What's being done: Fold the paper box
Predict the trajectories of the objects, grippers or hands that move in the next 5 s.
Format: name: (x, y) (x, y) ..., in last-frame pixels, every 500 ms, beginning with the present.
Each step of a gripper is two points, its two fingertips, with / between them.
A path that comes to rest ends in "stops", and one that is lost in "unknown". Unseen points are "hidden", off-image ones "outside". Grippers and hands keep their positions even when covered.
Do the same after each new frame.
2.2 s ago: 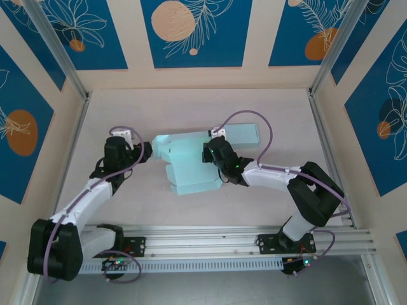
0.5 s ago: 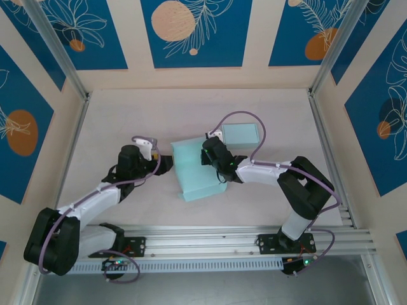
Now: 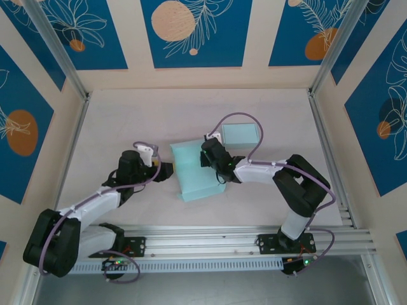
light teal paper box: (198, 170) (196, 171) (193, 172) (194, 171) (193, 172) stops
robot's left gripper: (162, 163)/(174, 165) (162, 165)/(175, 166) (157, 161)/(170, 161) (157, 161)/(172, 159) (166, 173)/(181, 172) (163, 178)/(171, 178) (153, 182)/(161, 182) (144, 171)/(155, 170) (130, 164)/(140, 162) (150, 160)/(159, 159) (158, 157)/(166, 156)

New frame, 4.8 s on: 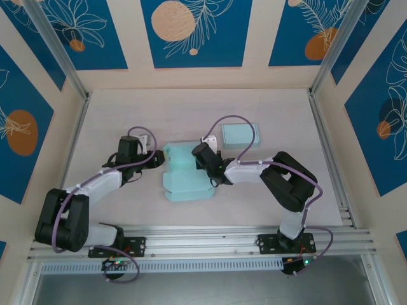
light teal paper box: (189, 171) (191, 172) (188, 170) (186, 169) (182, 164) (181, 162) (181, 164) (177, 166) (178, 171) (176, 175) (176, 176)
robot's left gripper: (154, 157)/(163, 156) (161, 157)/(170, 157) (162, 159)/(172, 159) (162, 162)/(170, 162) (161, 155)/(167, 156) (160, 147)/(167, 148) (157, 144)/(170, 148) (162, 147)/(163, 148) (157, 158)/(158, 158) (155, 164)/(156, 164) (147, 164)/(156, 162)
robot's right gripper: (205, 153)/(206, 153) (205, 153)/(206, 153) (206, 153)/(207, 153) (204, 153)/(205, 153) (203, 152)/(204, 152) (203, 150)/(204, 149) (199, 152)/(200, 152) (197, 151)/(198, 151) (193, 157)/(197, 156) (195, 161)/(196, 160) (193, 165)/(194, 164)

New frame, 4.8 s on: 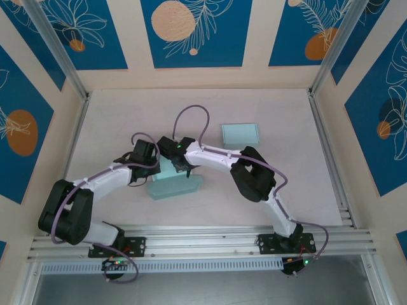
light teal paper box: (173, 176) (180, 175) (179, 175) (178, 173) (176, 169) (178, 169) (180, 173) (177, 177) (178, 178) (188, 177) (205, 176)
robot's left gripper: (150, 166)/(153, 165) (148, 164)/(160, 160) (154, 169)/(159, 168) (157, 169)/(157, 169) (157, 171)/(158, 171) (156, 171)/(160, 170) (139, 160)/(158, 156) (127, 160)/(141, 153) (136, 168)/(145, 164) (158, 186)/(164, 184) (180, 187)/(188, 186)
robot's right gripper: (190, 163)/(191, 162) (195, 165)/(196, 165) (195, 167)/(196, 167) (194, 168)/(196, 168) (195, 168)/(196, 168) (195, 168)/(196, 167) (195, 167)/(196, 166) (186, 168)/(193, 159) (171, 144)/(185, 132) (233, 159)/(251, 158) (248, 178)/(265, 182)

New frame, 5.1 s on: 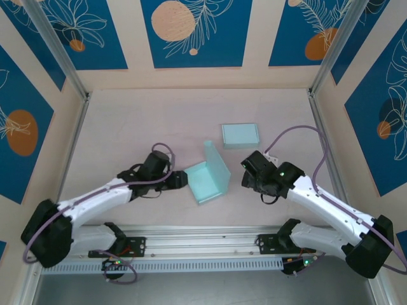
light teal paper box: (208, 176) (207, 176) (204, 172) (200, 163) (200, 158) (200, 158) (199, 156) (197, 153) (195, 153) (192, 160) (190, 167)
robot's left gripper: (176, 181)/(186, 179) (164, 160)/(173, 159) (176, 160)/(182, 159) (176, 169)/(182, 167) (157, 159)/(167, 158) (162, 149)/(173, 156) (170, 145)/(177, 148) (177, 145)/(179, 146) (178, 147)/(178, 147) (176, 157)/(176, 157) (174, 162)/(174, 162)
robot's right gripper: (249, 180)/(265, 184) (224, 200)/(242, 206) (205, 191)/(221, 198) (205, 164)/(221, 170) (215, 159)/(231, 162) (218, 149)/(233, 145) (212, 145)/(223, 141) (213, 143)/(215, 142) (214, 145)/(214, 145) (210, 155)/(211, 155) (208, 161)/(208, 161)

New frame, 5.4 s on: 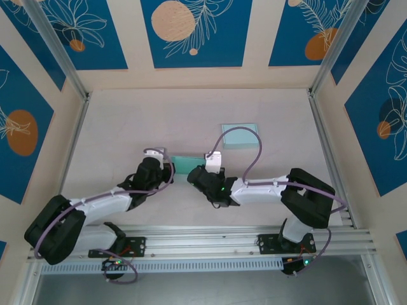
light teal paper box: (189, 170) (187, 170) (188, 166) (188, 167) (187, 168) (186, 168) (185, 169) (182, 167) (180, 164) (181, 155) (183, 153)
robot's left gripper: (173, 165)/(173, 165) (158, 176)/(174, 177) (145, 165)/(164, 165) (165, 147)/(182, 151) (169, 162)/(180, 165) (167, 162)/(179, 164) (159, 150)/(175, 151) (162, 162)/(172, 161) (164, 156)/(166, 155) (164, 152)/(164, 152) (163, 152)/(165, 151)
robot's right gripper: (207, 165)/(208, 165) (207, 169)/(207, 169) (203, 175)/(208, 174) (200, 176)/(207, 175) (193, 184)/(212, 176) (197, 171)/(220, 167) (200, 164)/(220, 166) (200, 169)/(217, 174) (192, 166)/(207, 173) (188, 159)/(201, 167) (189, 153)/(195, 157)

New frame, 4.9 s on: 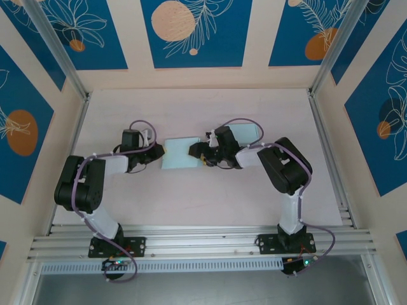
light teal paper box: (182, 153) (191, 157) (200, 161) (207, 163) (204, 165) (202, 166) (204, 164) (205, 161) (192, 169) stops
robot's left gripper: (164, 151)/(164, 151) (152, 153)/(166, 149) (187, 158)/(195, 181) (192, 160)/(195, 172) (196, 168)/(196, 169) (187, 173)/(186, 188) (196, 165)/(195, 169) (197, 158)/(197, 158) (186, 159)/(186, 159) (187, 157)/(187, 163) (191, 144)/(192, 164)
robot's right gripper: (188, 153)/(196, 158) (197, 152)/(202, 157) (207, 155)/(212, 163) (209, 160)/(215, 169) (214, 156)/(220, 166) (221, 153)/(228, 164) (232, 148)/(240, 162) (237, 152)/(245, 165) (236, 149)/(247, 158) (223, 153)/(237, 156) (220, 151)/(232, 152)

